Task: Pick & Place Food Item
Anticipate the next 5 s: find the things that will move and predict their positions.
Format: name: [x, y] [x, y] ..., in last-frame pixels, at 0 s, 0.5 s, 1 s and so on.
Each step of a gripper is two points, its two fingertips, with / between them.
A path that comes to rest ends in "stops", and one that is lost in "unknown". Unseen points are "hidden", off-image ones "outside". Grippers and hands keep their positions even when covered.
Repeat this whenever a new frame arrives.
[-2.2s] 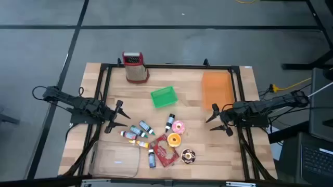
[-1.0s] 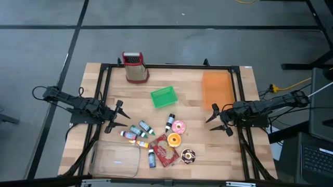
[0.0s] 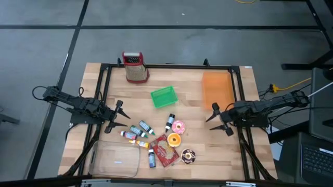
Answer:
robot's left gripper: [131, 119]/[128, 126] [130, 117]/[128, 124] [126, 108]/[125, 116] [129, 105]/[128, 112] [136, 105]/[136, 111] [150, 113]/[150, 120] [166, 132]/[163, 139] [172, 140]/[168, 146] [175, 138]/[171, 144] [175, 141]/[171, 147] [173, 140]/[170, 144]
robot's right gripper: [209, 130]/[206, 122] [211, 124]/[207, 115] [209, 116]/[206, 108] [207, 106]/[206, 99] [184, 106]/[185, 98] [181, 102]/[184, 94] [184, 105]/[187, 96] [186, 102]/[189, 94] [202, 105]/[205, 97] stops

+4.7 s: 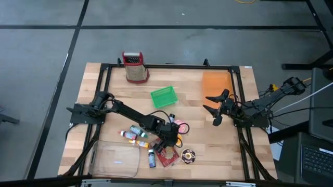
orange toy donut: [175, 140] [175, 139] [175, 130] [170, 113] [166, 99] [165, 93] [165, 94] [165, 95] hidden hidden [165, 96]
robot's left gripper: [175, 140]/[171, 145] [174, 142]/[173, 143] [172, 134]/[172, 135] [172, 120]/[171, 120] [163, 100]/[163, 101] [164, 99]/[164, 99] [164, 95]/[164, 99] [165, 93]/[164, 100] [172, 99]/[170, 107] [176, 123]/[172, 131] [180, 126]/[177, 133]

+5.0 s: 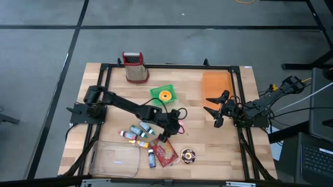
pink toy donut: [178, 126] [178, 126] [178, 126] [180, 124] [177, 101] [168, 92] stops
robot's left gripper: [180, 126]/[177, 133] [178, 127]/[174, 133] [177, 125]/[175, 129] [179, 126]/[179, 126] [173, 105]/[173, 105] [167, 94]/[167, 95] [164, 95]/[164, 95] [165, 97]/[165, 99] [168, 93]/[168, 99] [173, 112]/[170, 119] [178, 122]/[175, 129]
robot's right gripper: [204, 107]/[206, 99] [204, 107]/[206, 99] [204, 107]/[206, 99] [204, 107]/[206, 100] [204, 108]/[206, 100] [204, 108]/[206, 100] [204, 108]/[206, 100] [204, 109]/[205, 101] [203, 109]/[205, 101] [205, 110]/[206, 101] [209, 132]/[206, 122]

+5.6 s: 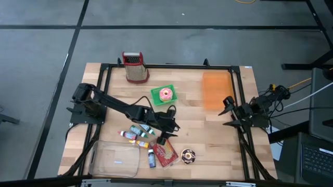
chocolate toy donut: [188, 156] [188, 156] [188, 156] [188, 156] [188, 155] [191, 155] [187, 141] [189, 123] [178, 112] [170, 96] [167, 94]
robot's left gripper: [180, 129]/[177, 136] [190, 143]/[187, 150] [190, 148]/[188, 155] [189, 147]/[188, 153] [188, 149]/[187, 151] [192, 151]/[192, 151] [187, 136]/[187, 136] [189, 116]/[189, 116] [179, 110]/[179, 110] [168, 93]/[168, 93] [164, 88]/[164, 88]

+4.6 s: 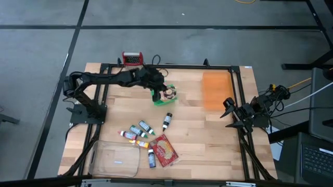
robot's left gripper: [168, 89]/[168, 89] [165, 90]/[165, 90] [165, 90]/[165, 90] [164, 90]/[164, 90] [164, 89]/[164, 90] [167, 82]/[168, 88] [172, 97]/[171, 104] [175, 130]/[174, 137] [181, 141]/[180, 149] [180, 144]/[180, 151] [175, 142]/[175, 150]
robot's right gripper: [225, 127]/[220, 118] [225, 127]/[220, 118] [225, 127]/[220, 118] [225, 127]/[220, 118] [225, 127]/[220, 118] [225, 127]/[220, 118] [232, 134]/[225, 126] [224, 135]/[218, 127] [218, 144]/[209, 137] [211, 149]/[203, 142] [220, 153]/[210, 147]

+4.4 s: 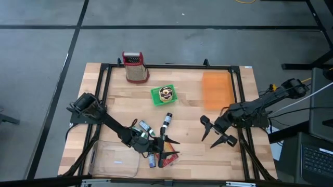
robot's left gripper: [180, 144]/[180, 151] [177, 144]/[176, 151] [153, 127]/[152, 134] [144, 117]/[144, 123] [144, 115]/[145, 121] stops
robot's right gripper: [210, 147]/[202, 141] [219, 154]/[210, 148] [230, 143]/[221, 138] [209, 117]/[207, 109] [212, 118]/[208, 111] [206, 110]/[205, 103] [201, 113]/[200, 108] [185, 125]/[185, 119] [178, 141]/[180, 136] [175, 146]/[178, 142] [174, 144]/[177, 140]

